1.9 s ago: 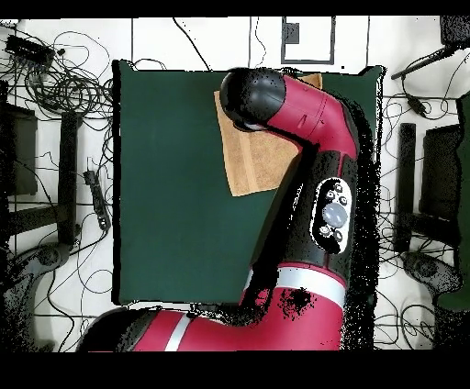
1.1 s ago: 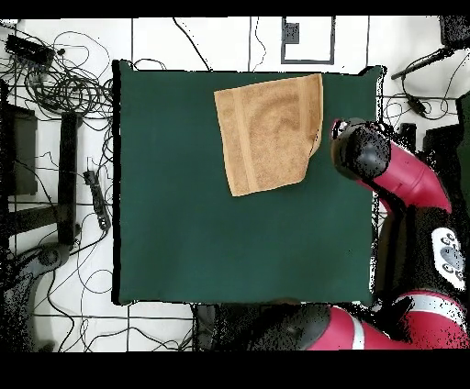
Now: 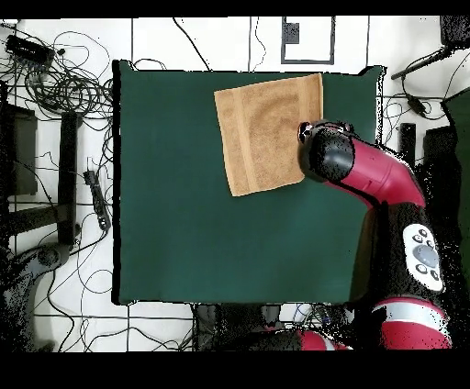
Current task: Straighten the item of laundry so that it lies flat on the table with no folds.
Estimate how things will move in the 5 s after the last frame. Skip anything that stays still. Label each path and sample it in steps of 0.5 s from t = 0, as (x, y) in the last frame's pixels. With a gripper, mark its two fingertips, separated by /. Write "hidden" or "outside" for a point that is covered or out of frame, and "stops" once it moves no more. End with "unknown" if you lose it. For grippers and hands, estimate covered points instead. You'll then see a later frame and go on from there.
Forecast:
gripper: (315, 124)/(331, 125) (302, 111)/(319, 111) (294, 108)/(311, 107) (293, 108)/(311, 107) (290, 117)/(307, 116) (276, 137)/(294, 136) (275, 141)/(292, 140) (272, 145)/(289, 144) (270, 148)/(286, 147) (267, 153)/(283, 152) (265, 158)/(279, 157)

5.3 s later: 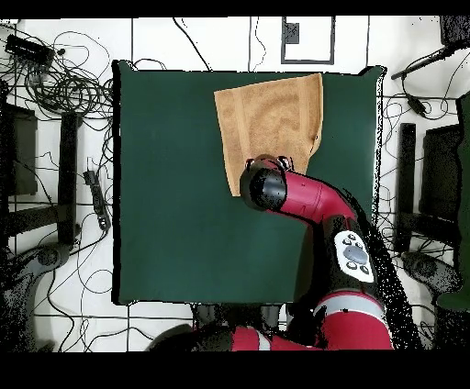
gripper: (263, 160)/(278, 159) (261, 162)/(275, 161) (259, 165)/(272, 164) (256, 166)/(270, 164) (256, 166)/(270, 165) (256, 166)/(269, 165) (237, 166)/(250, 164) (204, 163)/(219, 161) (214, 160)/(229, 159) (269, 153)/(284, 156) (293, 154)/(309, 158)

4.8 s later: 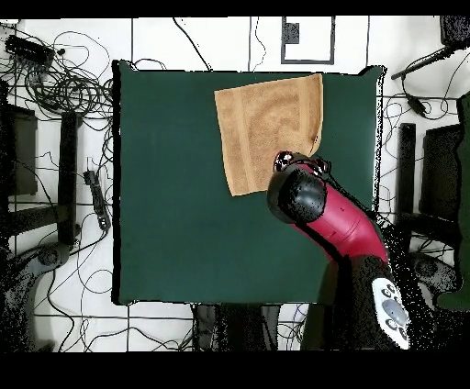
gripper: (294, 153)/(310, 158) (288, 154)/(304, 158) (283, 153)/(298, 157) (278, 157)/(294, 161) (269, 171)/(283, 172) (264, 179)/(278, 180) (264, 179)/(278, 179) (264, 178)/(278, 179) (257, 179)/(271, 179) (241, 177)/(255, 176) (240, 176)/(254, 175)

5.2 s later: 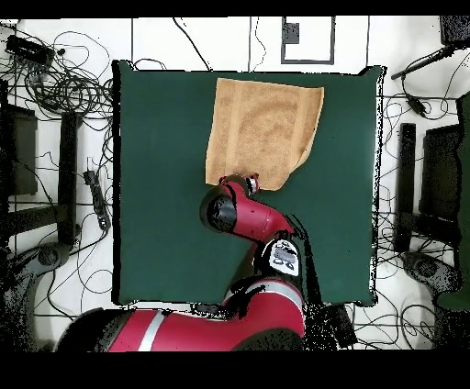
gripper: (239, 175)/(253, 175) (227, 173)/(241, 173) (225, 171)/(238, 172) (225, 171)/(238, 172) (226, 173)/(239, 173) (233, 177)/(247, 178) (239, 171)/(253, 173) (245, 171)/(260, 172) (248, 177)/(262, 179) (246, 189)/(260, 190) (245, 193)/(258, 194)

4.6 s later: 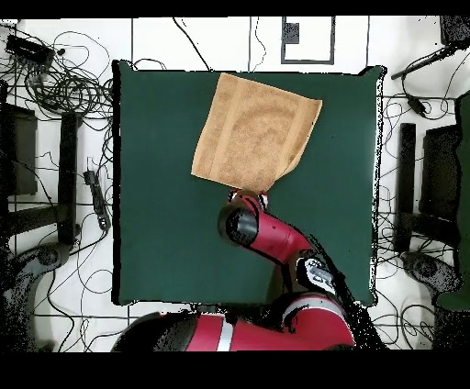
gripper: (246, 191)/(259, 192) (245, 193)/(258, 194) (244, 193)/(258, 194) (244, 193)/(257, 193) (243, 193)/(256, 193) (238, 192)/(251, 192) (227, 190)/(241, 189) (228, 182)/(242, 182) (242, 181)/(256, 181) (249, 184)/(263, 184) (249, 183)/(263, 183)

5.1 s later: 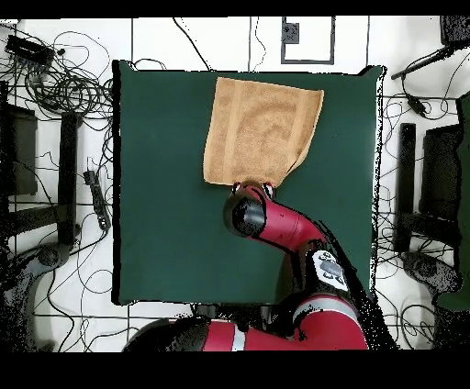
gripper: (249, 183)/(263, 183) (248, 182)/(262, 182) (243, 178)/(257, 178) (240, 182)/(254, 182) (243, 182)/(257, 183) (252, 182)/(265, 187) (256, 182)/(267, 189) (251, 186)/(263, 192) (247, 191)/(261, 194) (248, 188)/(262, 188) (249, 177)/(263, 175)

